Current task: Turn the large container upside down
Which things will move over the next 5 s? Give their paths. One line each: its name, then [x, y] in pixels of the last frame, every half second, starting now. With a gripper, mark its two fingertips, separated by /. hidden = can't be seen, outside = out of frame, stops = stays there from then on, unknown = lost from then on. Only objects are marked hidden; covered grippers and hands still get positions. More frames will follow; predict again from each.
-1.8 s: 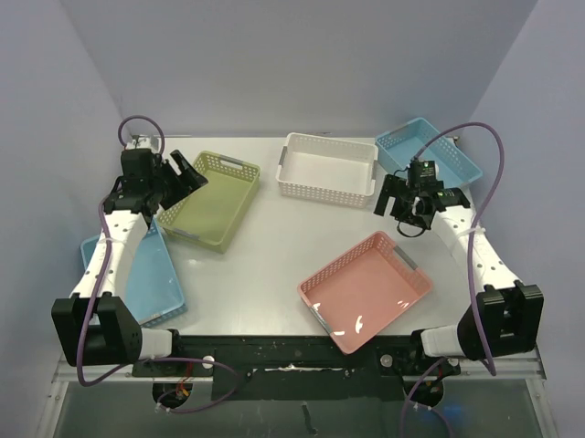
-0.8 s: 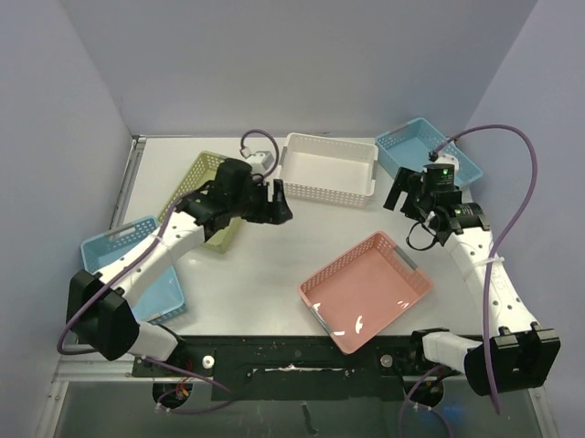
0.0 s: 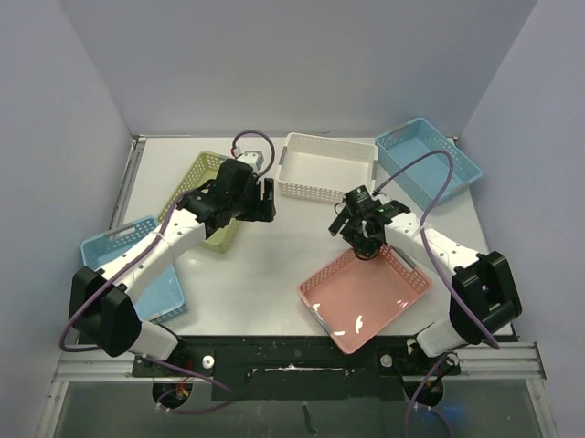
pink perforated basket: [364, 292] [362, 291] [316, 251] [287, 231] [310, 245] [328, 246] [344, 250] [362, 256] [339, 243] [311, 235] [318, 242]
robot's left gripper: [253, 209]/[275, 212] [251, 210]/[273, 212] [215, 197]/[238, 196] [187, 183]/[209, 179] [193, 186]/[214, 182] [196, 190]/[217, 186] [200, 192]/[220, 187] [205, 191]/[224, 187] [202, 192]/[221, 188] [174, 191]/[194, 185] [175, 190]/[195, 183]
robot's right gripper: [334, 235]/[353, 249] [342, 250]/[342, 250] [294, 184]/[295, 185] [291, 204]/[291, 204] [320, 214]/[327, 221] [342, 216]/[358, 227] [363, 216]/[381, 232] [376, 222]/[385, 228] [338, 222]/[339, 222] [281, 188]/[281, 188] [325, 211]/[325, 212]

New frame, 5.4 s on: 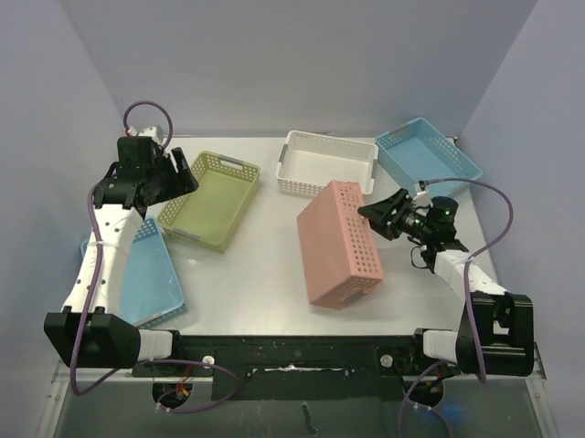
pink perforated basket: [339, 245] [341, 264] [344, 264] [351, 265] [378, 270] [394, 274] [405, 277] [432, 280] [445, 279] [451, 283] [451, 283]
robot's left gripper: [177, 190]/[197, 184] [182, 190]/[202, 184] [255, 218]/[272, 217] [289, 223]/[305, 222] [356, 234]/[371, 234] [289, 184]/[303, 181] [215, 190]/[230, 183] [219, 193]/[233, 186] [218, 191]/[233, 185] [217, 191]/[232, 186] [209, 194]/[225, 190]
robot's right gripper: [358, 212]/[363, 221] [380, 229]/[396, 245] [371, 207]/[396, 219] [393, 188]/[424, 201] [396, 199]/[427, 212] [383, 198]/[415, 209] [306, 236]/[336, 237] [376, 239]/[408, 249] [353, 253]/[384, 259] [369, 251]/[400, 259] [319, 198]/[348, 188]

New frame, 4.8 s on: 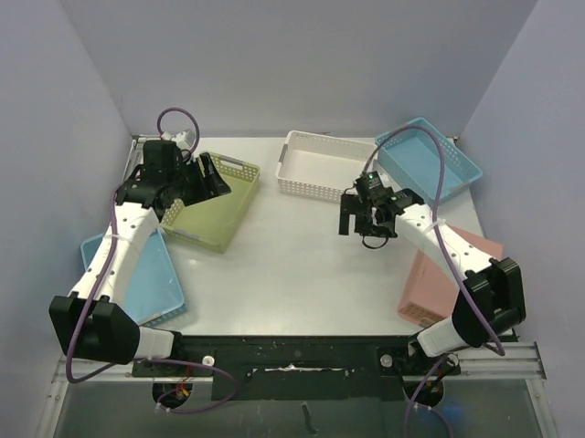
white perforated basket: [326, 167] [326, 167] [327, 168] [329, 176] [307, 182] [279, 189] [299, 205] [324, 214] [350, 222] [349, 212] [340, 188]
robot's left gripper: [214, 194]/[229, 189] [205, 192]/[223, 190] [205, 199]/[223, 196] [205, 199]/[225, 196] [200, 192]/[221, 188] [186, 179]/[207, 173] [186, 179]/[207, 174] [189, 179]/[210, 175] [198, 181]/[219, 178] stops
robot's right gripper: [345, 233]/[376, 235] [309, 184]/[333, 168] [319, 189]/[340, 175] [322, 195]/[323, 194] [295, 183]/[296, 183] [283, 178]/[284, 178] [305, 199]/[305, 199] [352, 202]/[363, 217] [380, 214]/[403, 226] [351, 255]/[377, 264] [330, 172]/[355, 175]

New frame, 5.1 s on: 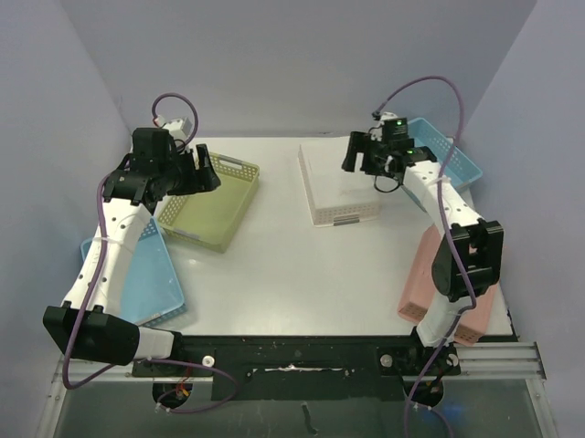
blue perforated basket: [427, 162] [427, 163] [428, 168] [424, 169] [357, 148] [276, 204] [259, 220] [277, 235] [295, 254] [293, 246] [290, 246]
robot's left gripper: [198, 184]/[219, 181] [283, 213]/[303, 222] [283, 215]/[303, 224] [277, 212]/[298, 220] [221, 186]/[242, 183] [191, 171]/[212, 164] [183, 168]/[203, 159] [183, 168]/[203, 159] [183, 168]/[204, 159] [184, 168]/[204, 160] [194, 178]/[214, 171]
robot's right gripper: [345, 165]/[371, 169] [395, 174]/[422, 174] [408, 187]/[414, 187] [407, 170]/[408, 170] [347, 167]/[348, 167] [281, 218]/[282, 218] [270, 235]/[270, 235] [290, 243]/[290, 243] [311, 258]/[311, 258] [335, 250]/[344, 258] [334, 236]/[349, 242]

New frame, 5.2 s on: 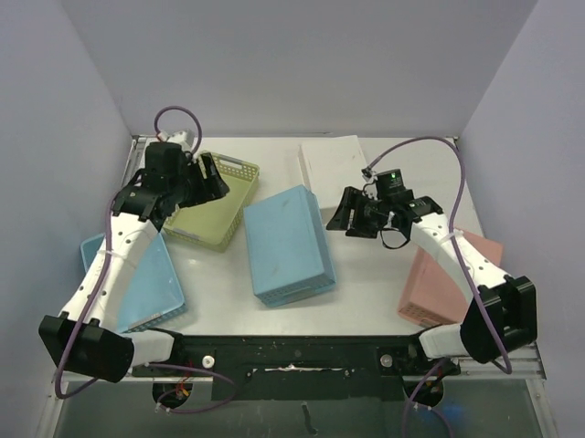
white perforated basket: [338, 182] [338, 182] [340, 181] [359, 176] [373, 171] [382, 168] stops
blue perforated basket: [289, 246] [270, 257] [269, 258] [269, 258] [301, 260] [336, 262] [355, 265] [361, 270] [367, 276] stops
green perforated basket: [209, 201] [208, 199] [207, 199] [207, 199] [207, 199] [207, 199] [207, 199] [207, 199] [219, 199] [251, 195] [288, 187]
robot's left gripper: [207, 193]/[228, 188] [222, 237]/[242, 233] [221, 245]/[240, 240] [224, 247]/[243, 242] [228, 236]/[248, 233] [304, 234]/[322, 235] [261, 176]/[280, 174] [217, 193]/[238, 194] [227, 206]/[240, 207] [274, 199]/[274, 199] [292, 174]/[292, 174]
robot's right gripper: [329, 228]/[344, 233] [297, 226]/[313, 228] [290, 182]/[305, 184] [295, 181]/[309, 186] [364, 173]/[377, 182] [373, 193]/[390, 201] [339, 202]/[358, 205] [283, 245]/[302, 242] [306, 256]/[326, 254] [322, 234]/[344, 234] [340, 224]/[363, 227]

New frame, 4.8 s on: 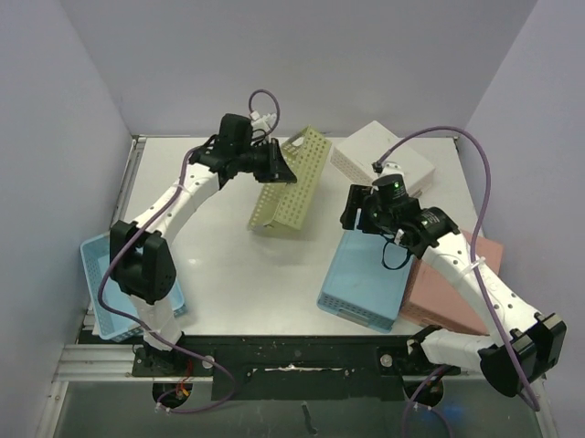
green perforated basket: [290, 183] [284, 191] [269, 196] [248, 194] [258, 195] [280, 201] [285, 205] [278, 201] [267, 199] [257, 197] [245, 195]
robot's left gripper: [296, 179]/[297, 179] [280, 178]/[280, 178] [268, 186]/[269, 185] [240, 181]/[241, 179] [239, 179]/[239, 179] [288, 191]/[288, 191] [283, 192]/[283, 192] [274, 187]/[274, 187] [261, 187]/[262, 186] [251, 186]/[251, 185] [234, 187]/[238, 183]

